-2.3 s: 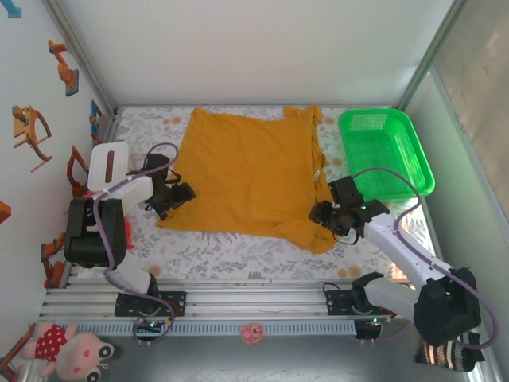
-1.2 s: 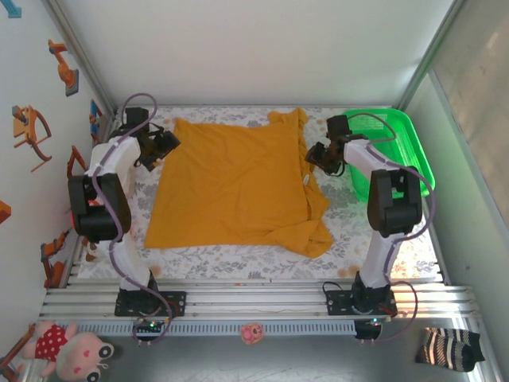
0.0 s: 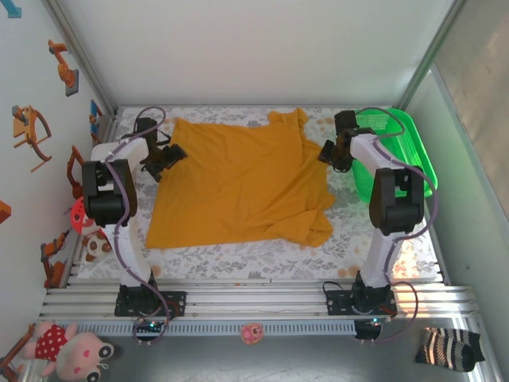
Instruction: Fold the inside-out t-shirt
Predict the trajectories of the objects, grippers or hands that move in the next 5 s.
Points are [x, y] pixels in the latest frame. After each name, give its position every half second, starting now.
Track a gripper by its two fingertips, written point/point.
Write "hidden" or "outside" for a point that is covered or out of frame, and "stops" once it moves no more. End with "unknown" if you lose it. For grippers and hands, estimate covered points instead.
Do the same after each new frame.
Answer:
robot's left gripper: [167, 174]/[184, 161] [174, 190]/[191, 176] [170, 208]/[186, 191] [162, 143]/[178, 127] [171, 145]/[186, 128] [175, 149]/[189, 132] [175, 149]/[188, 131] [173, 147]/[185, 129] [169, 132]/[182, 113] [159, 188]/[176, 168] [152, 204]/[172, 184]
robot's right gripper: [323, 160]/[332, 165] [317, 200]/[324, 203] [321, 199]/[328, 203] [308, 131]/[318, 135] [302, 139]/[311, 143] [300, 141]/[309, 145] [313, 144]/[313, 144] [324, 142]/[324, 142] [307, 123]/[314, 129] [316, 194]/[328, 200] [307, 223]/[318, 230]

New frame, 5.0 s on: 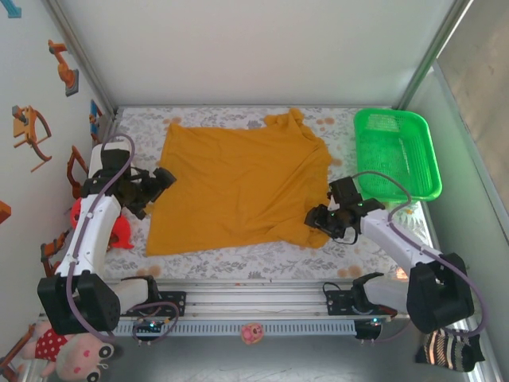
robot's left gripper: [152, 205]/[172, 184] [152, 205]/[172, 185] [152, 206]/[172, 186] [152, 208]/[172, 188] [152, 209]/[172, 188] [145, 226]/[166, 205] [144, 231]/[166, 211] [143, 237]/[164, 216] [142, 238]/[163, 217] [141, 244]/[160, 224] [152, 250]/[168, 234]
robot's right gripper: [307, 223]/[318, 230] [299, 223]/[308, 228] [305, 220]/[315, 226] [306, 216]/[315, 221] [313, 213]/[313, 213] [325, 232]/[325, 232] [315, 240]/[325, 247] [316, 254]/[328, 262] [306, 254]/[316, 260] [315, 240]/[315, 240] [335, 244]/[335, 244]

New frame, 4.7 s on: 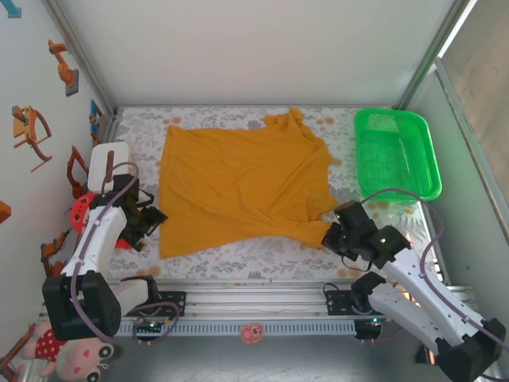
orange t-shirt: [244, 185] [246, 187] [247, 188] [247, 188] [249, 179] [248, 159] [253, 160] [252, 171] [251, 176] stops
robot's left gripper: [145, 242]/[161, 225] [155, 252]/[171, 238] [160, 256]/[173, 247] [165, 258]/[173, 252] [165, 227]/[166, 226] [141, 153]/[141, 153] [147, 155]/[147, 155] [164, 223]/[164, 223] [156, 232]/[156, 232] [153, 227]/[153, 227] [156, 201]/[156, 201]
robot's right gripper: [327, 241]/[327, 242] [335, 244]/[335, 244] [333, 242]/[333, 242] [333, 242]/[333, 242] [330, 221]/[330, 221] [338, 146]/[339, 146] [341, 155]/[341, 155] [341, 230]/[341, 230] [338, 250]/[338, 250] [338, 234]/[338, 234] [329, 199]/[329, 199]

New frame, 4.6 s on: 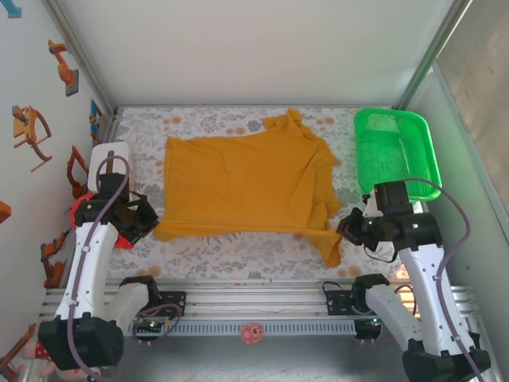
orange t-shirt: [251, 182] [250, 179] [249, 175] [249, 174] [249, 173] [249, 173] [249, 173] [249, 173] [249, 171] [250, 172] [250, 182]
robot's left gripper: [153, 225]/[153, 225] [158, 193]/[158, 193] [155, 173]/[168, 164] [167, 197]/[183, 186] [174, 213]/[189, 203] [169, 192]/[186, 182] [162, 215]/[179, 200] [169, 220]/[185, 206] [179, 213]/[179, 213] [168, 209]/[168, 209] [154, 218]/[170, 202]
robot's right gripper: [338, 231]/[338, 231] [326, 189]/[326, 189] [313, 156]/[322, 161] [321, 192]/[334, 198] [321, 190]/[321, 190] [320, 163]/[333, 171] [319, 208]/[334, 216] [312, 211]/[324, 217] [322, 216]/[322, 216] [335, 215]/[335, 215] [334, 198]/[344, 203]

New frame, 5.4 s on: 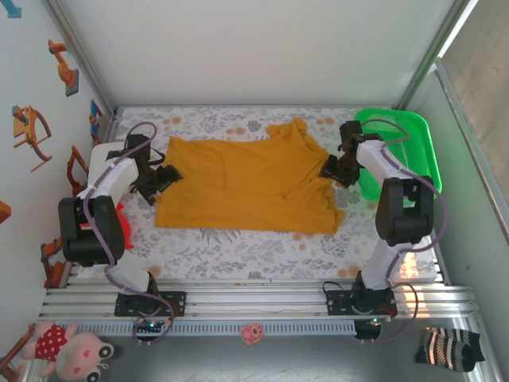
orange t-shirt: [249, 182] [249, 182] [249, 180] [249, 180] [249, 181] [253, 185] [253, 188] [253, 188] [253, 188] [252, 189] [250, 193]
robot's left gripper: [161, 197]/[178, 183] [171, 205]/[189, 193] [171, 208]/[189, 195] [169, 199]/[187, 186] [169, 214]/[187, 201] [167, 217]/[184, 202] [161, 212]/[178, 197] [173, 193]/[191, 180] [174, 196]/[192, 184] [174, 209]/[192, 196] [164, 200]/[183, 185]
robot's right gripper: [324, 178]/[335, 184] [321, 183]/[321, 183] [314, 160]/[321, 164] [334, 202]/[345, 208] [336, 220]/[344, 224] [350, 228]/[351, 228] [349, 217]/[354, 221] [315, 174]/[326, 180] [312, 178]/[323, 183] [314, 195]/[325, 200] [314, 160]/[325, 165]

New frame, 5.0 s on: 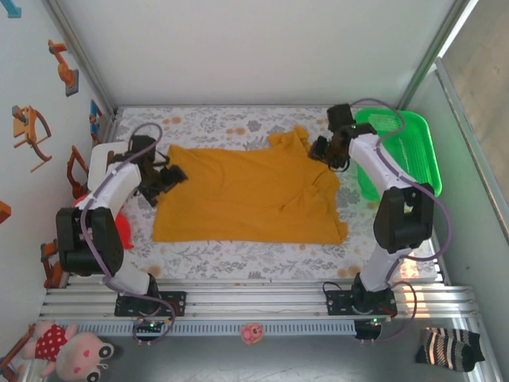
orange t-shirt: [250, 193] [250, 193] [250, 193] [250, 193] [250, 193] [251, 188] [253, 181] [255, 176] [254, 186] [254, 191] [254, 191]
robot's left gripper: [163, 199]/[183, 184] [158, 160]/[170, 150] [167, 154]/[177, 145] [178, 151]/[178, 151] [175, 145]/[175, 145] [175, 146]/[175, 146] [171, 145]/[171, 145] [172, 138]/[172, 138] [172, 145]/[172, 145] [171, 183]/[175, 177] [167, 158]/[177, 142]
robot's right gripper: [313, 158]/[325, 163] [301, 131]/[311, 136] [301, 130]/[311, 135] [297, 129]/[306, 135] [295, 128]/[303, 135] [295, 129]/[296, 131] [311, 117]/[311, 117] [315, 110]/[315, 110] [322, 126]/[322, 126] [318, 197]/[325, 203] [316, 157]/[325, 162]

